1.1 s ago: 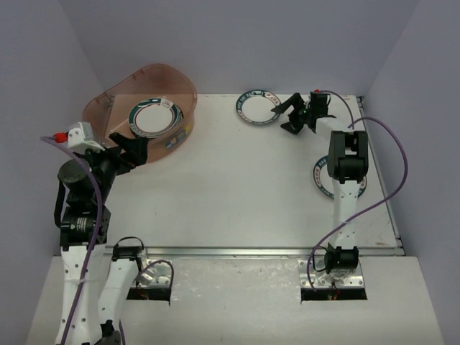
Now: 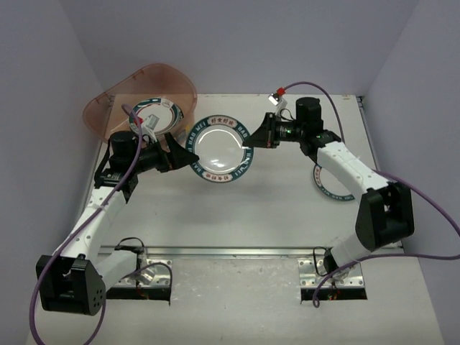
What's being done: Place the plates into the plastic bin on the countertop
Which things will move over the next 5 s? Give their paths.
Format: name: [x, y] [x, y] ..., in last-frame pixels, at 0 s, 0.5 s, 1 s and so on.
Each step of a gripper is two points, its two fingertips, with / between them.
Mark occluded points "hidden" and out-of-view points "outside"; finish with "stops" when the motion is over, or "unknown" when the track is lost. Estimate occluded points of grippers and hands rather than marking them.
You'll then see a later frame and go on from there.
white plate with green lettered rim: [220, 149] [201, 147] [150, 104] [150, 113] [154, 117] stops
white plate with green lettered rim: [340, 178] [340, 178] [340, 178] [340, 178] [340, 178] [340, 178] [340, 178] [340, 178] hidden [275, 154] [204, 173]
robot's left gripper: [185, 159]/[198, 157] [191, 150]/[191, 150] [119, 97]/[119, 97] [128, 123]/[141, 107] [133, 131]/[148, 115] [133, 125]/[150, 110] [129, 123]/[146, 107] [134, 133]/[157, 125] [146, 163]/[168, 156] [160, 162]/[180, 156] [176, 167]/[191, 163]
robot's right gripper: [244, 143]/[244, 143] [243, 151]/[252, 152] [268, 173]/[278, 176] [270, 177]/[281, 177] [272, 180]/[285, 182] [289, 174]/[310, 179] [301, 176]/[326, 179] [306, 177]/[325, 173] [322, 178]/[322, 178] [265, 169]/[265, 169] [211, 197]/[211, 197]

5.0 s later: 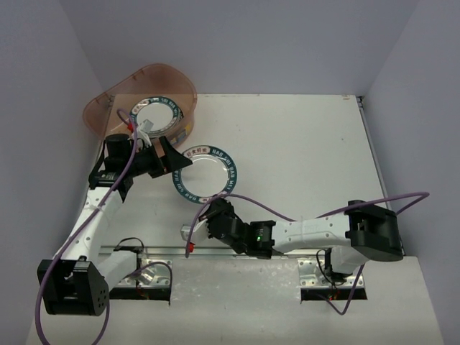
white plate with green lettered rim: [205, 174] [195, 165] [148, 109] [152, 110] [155, 111] stops
robot's left gripper: [176, 167]/[191, 162] [184, 166]/[184, 166] [134, 113]/[135, 113] [135, 105]/[135, 104] [131, 109]/[141, 91] [132, 117]/[148, 102] [131, 115]/[150, 103] [131, 123]/[152, 114] [130, 129]/[151, 121] [118, 93]/[147, 82] [131, 152]/[158, 149]
robot's right gripper: [214, 196]/[214, 196] [207, 204]/[205, 193] [258, 153]/[282, 140] [263, 141]/[279, 143] [261, 145]/[274, 144] [265, 145]/[282, 144] [266, 146]/[284, 142] [265, 153]/[281, 147] [265, 157]/[280, 150] [287, 150]/[312, 149] [309, 166]/[337, 163]

